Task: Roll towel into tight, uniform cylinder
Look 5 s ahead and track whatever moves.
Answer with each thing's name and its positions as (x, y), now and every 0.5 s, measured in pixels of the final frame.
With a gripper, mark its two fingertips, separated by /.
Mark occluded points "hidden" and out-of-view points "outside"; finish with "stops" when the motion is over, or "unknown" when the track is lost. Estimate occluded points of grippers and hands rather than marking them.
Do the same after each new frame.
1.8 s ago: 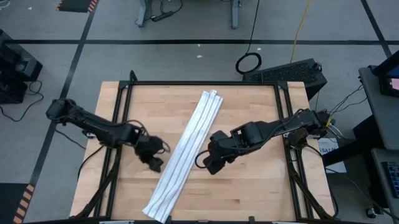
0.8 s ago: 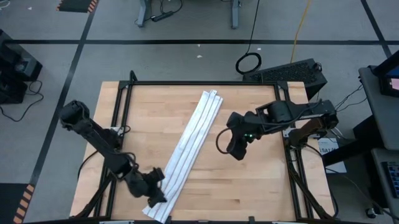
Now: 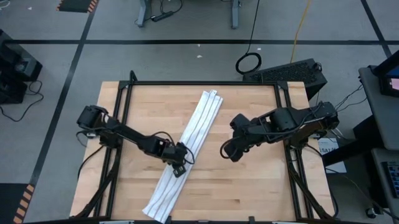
white striped towel: (185, 156) (192, 149) (200, 141) (202, 140) (202, 140) (202, 140) (202, 140) (206, 133) stops
robot's left gripper: (183, 163)/(183, 164) (195, 157)/(196, 157) (204, 145)/(204, 146) (191, 148)/(192, 148) (186, 160)/(186, 161) (186, 151)/(186, 151) (186, 151)/(186, 151) (186, 151)/(187, 152) (185, 150)/(185, 151) (181, 155)/(181, 156) (174, 165)/(174, 171)
robot's right gripper: (229, 145)/(234, 140) (229, 143)/(234, 140) (234, 137)/(240, 133) (231, 126)/(234, 124) (226, 98)/(228, 98) (218, 103)/(219, 103) (220, 111)/(220, 111) (222, 103)/(222, 103) (222, 102)/(222, 102) (228, 132)/(228, 132) (224, 166)/(224, 165)

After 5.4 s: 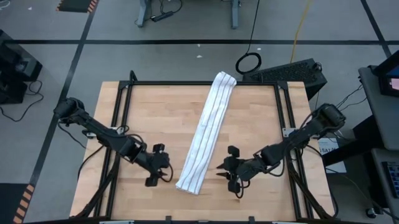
robot's left gripper: (168, 167)/(167, 175) (173, 164)/(170, 172) (174, 183)/(171, 191) (175, 191)/(171, 199) (182, 188)/(177, 196) (182, 188)/(177, 196) (183, 184)/(177, 192) (183, 183)/(177, 189) (183, 183)/(181, 186) (184, 183)/(184, 183) (185, 184)/(185, 185)
robot's right gripper: (216, 174)/(216, 169) (209, 171)/(210, 163) (200, 184)/(200, 176) (195, 205)/(194, 193) (194, 199)/(195, 189) (200, 203)/(200, 193) (206, 202)/(205, 192) (204, 201)/(204, 192) (201, 203)/(201, 193) (203, 200)/(202, 191) (201, 193)/(198, 186)

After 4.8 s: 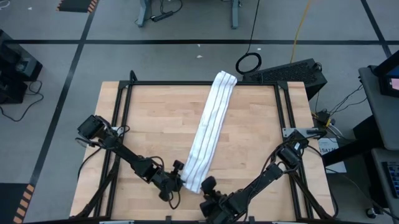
white striped towel: (209, 133) (209, 133) (209, 133) (209, 133) (208, 135) (206, 142) (208, 143) (208, 148) stops
robot's left gripper: (184, 183)/(184, 184) (185, 183)/(185, 184) (187, 183)/(187, 184) (186, 184)/(186, 185) (184, 191)/(184, 192) (180, 204)/(180, 205) (185, 199)/(184, 200) (182, 206)/(182, 207) (186, 200)/(186, 201) (187, 197)/(187, 198) (189, 194)/(189, 195)
robot's right gripper: (204, 194)/(201, 187) (200, 196)/(197, 187) (199, 193)/(197, 186) (197, 191)/(196, 189) (198, 193)/(198, 193) (197, 206)/(197, 206) (200, 209)/(200, 209) (202, 219)/(202, 219) (206, 216)/(206, 216) (208, 209)/(208, 209) (209, 203)/(209, 202)

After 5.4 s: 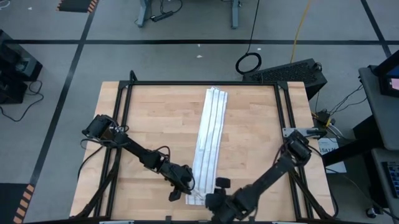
robot's left gripper: (191, 193)/(191, 194) (193, 195)/(193, 196) (193, 195)/(193, 196) (189, 202)/(184, 210) (184, 194)/(182, 207) (187, 195)/(184, 214) (189, 198)/(185, 217) (190, 194)/(188, 213) (193, 192)/(191, 212) (187, 194)/(183, 213) (193, 177)/(188, 191)
robot's right gripper: (211, 204)/(212, 198) (207, 201)/(209, 191) (205, 205)/(205, 204) (207, 207)/(207, 207) (206, 206)/(206, 206) (206, 206)/(206, 206) (204, 205)/(204, 205) stops

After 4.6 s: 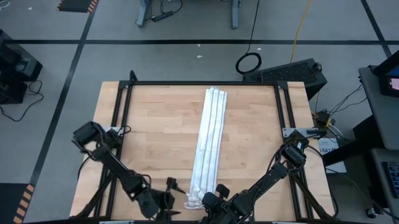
robot's left gripper: (186, 194)/(181, 213) (194, 176)/(190, 188) (196, 184)/(191, 191) (192, 191)/(186, 197) (184, 207)/(183, 208) (182, 205)/(178, 213) (180, 198)/(177, 208) (183, 190)/(182, 208) (188, 191)/(185, 209) (190, 199)/(185, 217) (191, 195)/(187, 214)
robot's right gripper: (204, 205)/(204, 205) (203, 205)/(203, 205) (203, 203)/(203, 203) (203, 202)/(203, 202) (203, 203)/(203, 203) (203, 202)/(203, 202) (204, 200)/(204, 200) (203, 198)/(203, 198) (203, 198)/(203, 198) (203, 197)/(203, 197) (202, 194)/(202, 194)

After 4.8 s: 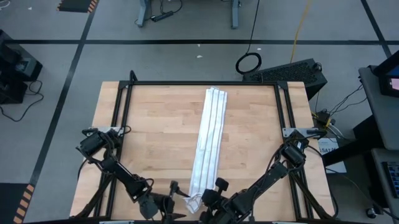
white striped towel: (207, 150) (208, 148) (208, 145) (205, 129) (203, 119) (201, 128) (199, 140) (197, 151) (198, 151) (199, 150) (199, 154)
robot's left gripper: (191, 198)/(186, 216) (192, 194)/(189, 208) (194, 189)/(194, 189) (195, 156)/(195, 157) (188, 99)/(189, 99) (182, 135)/(182, 135) (167, 188)/(167, 188) (170, 198)/(170, 199) (173, 201)/(173, 201) (176, 201)/(176, 201) (179, 200)/(176, 208)
robot's right gripper: (202, 195)/(202, 195) (201, 193)/(201, 193) (200, 185)/(200, 185) (204, 153)/(204, 153) (205, 92)/(205, 92) (195, 123)/(195, 123) (185, 186)/(185, 186) (187, 200)/(187, 200) (190, 202)/(190, 202) (191, 194)/(191, 194) (191, 207)/(191, 207)

